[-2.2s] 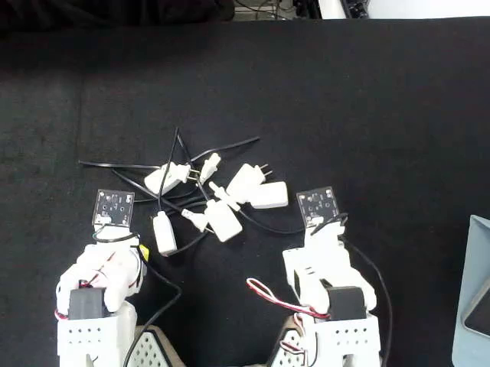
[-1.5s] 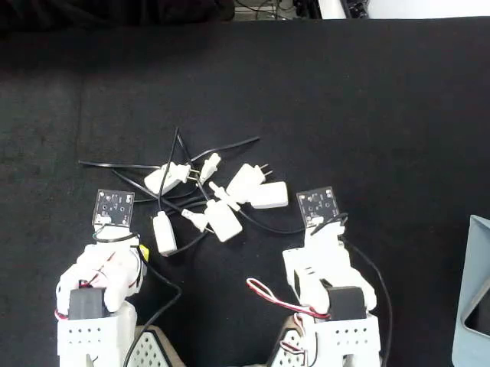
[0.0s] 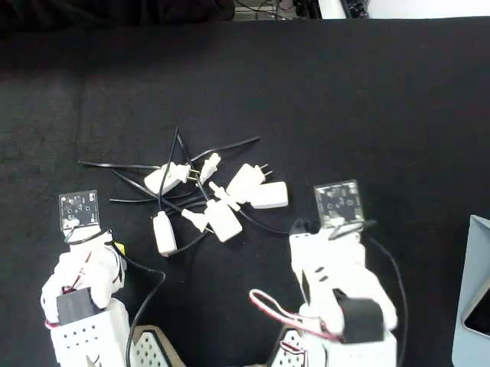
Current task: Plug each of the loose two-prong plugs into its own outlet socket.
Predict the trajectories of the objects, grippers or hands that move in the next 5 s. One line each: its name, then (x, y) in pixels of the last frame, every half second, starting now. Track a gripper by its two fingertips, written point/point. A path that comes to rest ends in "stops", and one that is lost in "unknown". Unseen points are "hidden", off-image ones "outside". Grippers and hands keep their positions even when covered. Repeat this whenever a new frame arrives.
white two-prong plug with black cord: (227, 198) (227, 198) (227, 198) (226, 196) (247, 184) (289, 163) hidden (306, 222) (306, 222) (291, 231) (274, 239)
right gripper: (299, 221)/(308, 220) (270, 200)/(289, 193) (235, 214)/(256, 200) (235, 213)/(252, 200) (259, 206)/(266, 202) (301, 196)/(309, 194) (318, 203)/(328, 203) (312, 173)/(333, 173) (329, 181)/(349, 180) (314, 206)/(333, 201) (277, 222)/(294, 214)

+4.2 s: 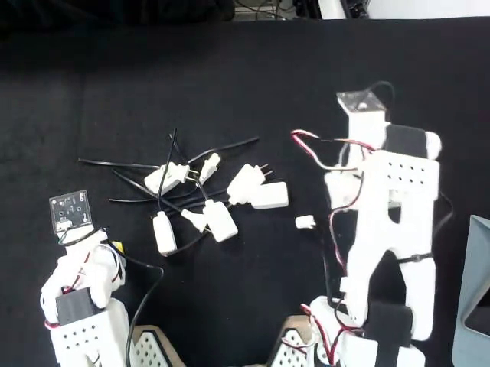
white two-prong plug with black cord: (306, 222) (281, 237) (273, 239) (272, 239) (272, 239) (272, 239) (272, 239) (272, 232) (273, 230) (285, 237) hidden
right gripper: (343, 190)/(362, 190) (295, 216)/(313, 209) (268, 223)/(285, 214) (263, 222)/(281, 215) (275, 215)/(294, 208) (283, 215)/(300, 205) (272, 242)/(277, 225) (265, 276)/(263, 256) (264, 285)/(261, 268) (264, 283)/(262, 275) (276, 254)/(277, 248)

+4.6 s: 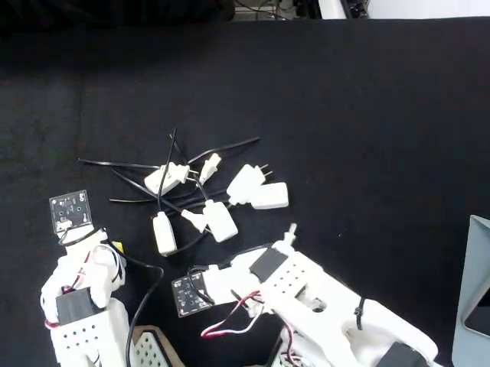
white two-prong plug with black cord: (288, 239) hidden hidden hidden hidden hidden (325, 192) (332, 187) (333, 183) (334, 184) (333, 187)
right gripper: (264, 283)/(263, 276) (279, 247)/(281, 241) (294, 210)/(299, 205) (307, 181)/(313, 177) (308, 182)/(315, 177) (316, 188)/(322, 182) (325, 196)/(331, 188) (332, 191)/(337, 182) (332, 189)/(342, 173) (334, 191)/(346, 173) (333, 194)/(344, 177)

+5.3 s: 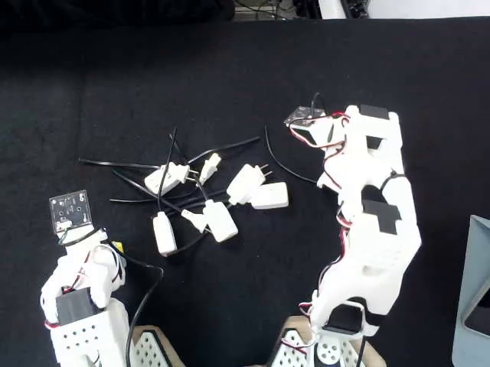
white two-prong plug with black cord: (333, 187) (332, 194) hidden (285, 197) (266, 193) (216, 216) (214, 217) (214, 214) (213, 213) (221, 210) (230, 207)
left gripper: (103, 247)/(113, 245) (103, 247)/(113, 245) (95, 242)/(106, 239) (80, 196)/(103, 187) (111, 151)/(134, 142) (166, 157)/(173, 157) (203, 190)/(209, 190) (201, 189)/(207, 190) (196, 187)/(201, 188) (177, 197)/(183, 197) (158, 206)/(166, 206)
right gripper: (332, 194)/(342, 178) (332, 199)/(338, 190) (309, 200)/(317, 193) (282, 200)/(292, 196) (259, 194)/(273, 189) (208, 222)/(220, 210) (208, 229)/(220, 219) (209, 226)/(220, 216) (207, 222)/(218, 212) (214, 217)/(227, 208) (221, 212)/(236, 204)

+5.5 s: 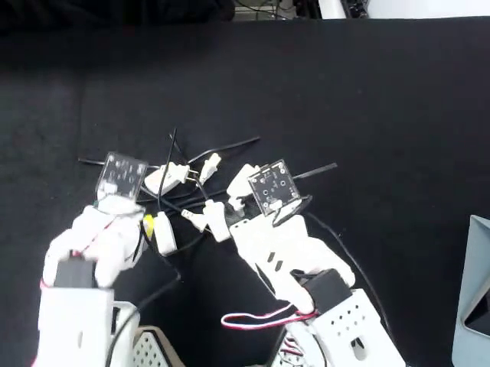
white outlet socket with black cord: (164, 232) (160, 231) (156, 230) (152, 229) (150, 233) (152, 235) (155, 238) (168, 244) (170, 243) (171, 238) (170, 230)
left gripper: (139, 216)/(148, 216) (142, 215)/(151, 216) (145, 215)/(153, 217) (149, 215)/(156, 218) (134, 205)/(157, 209) (134, 214)/(152, 217) (136, 228)/(145, 230) (155, 239)/(164, 241) (158, 248)/(179, 254) (158, 244)/(185, 253) (160, 231)/(184, 241)

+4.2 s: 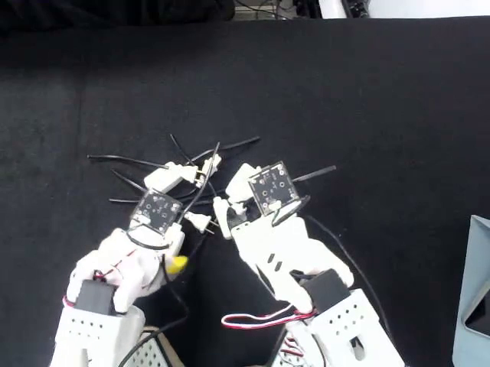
white two-prong plug with black cord: (239, 207) (239, 207) (239, 207) (231, 210) (219, 214) hidden hidden hidden hidden hidden hidden
white outlet socket with black cord: (171, 242) (170, 235) (170, 227) (170, 224) (170, 224) (170, 224) (170, 224) hidden hidden hidden hidden
left gripper: (158, 251)/(186, 259) (159, 239)/(185, 248) (160, 227)/(183, 237) (137, 217)/(160, 222) (96, 210)/(121, 205) (76, 218)/(100, 210) stops
right gripper: (229, 209)/(245, 202) (229, 209)/(245, 202) (229, 209)/(245, 202) (221, 213)/(237, 204) (208, 220)/(224, 209) (171, 228)/(184, 216) (160, 229)/(171, 218) (159, 231)/(170, 219) (160, 224)/(171, 213) (170, 230)/(181, 218) (175, 229)/(185, 217)

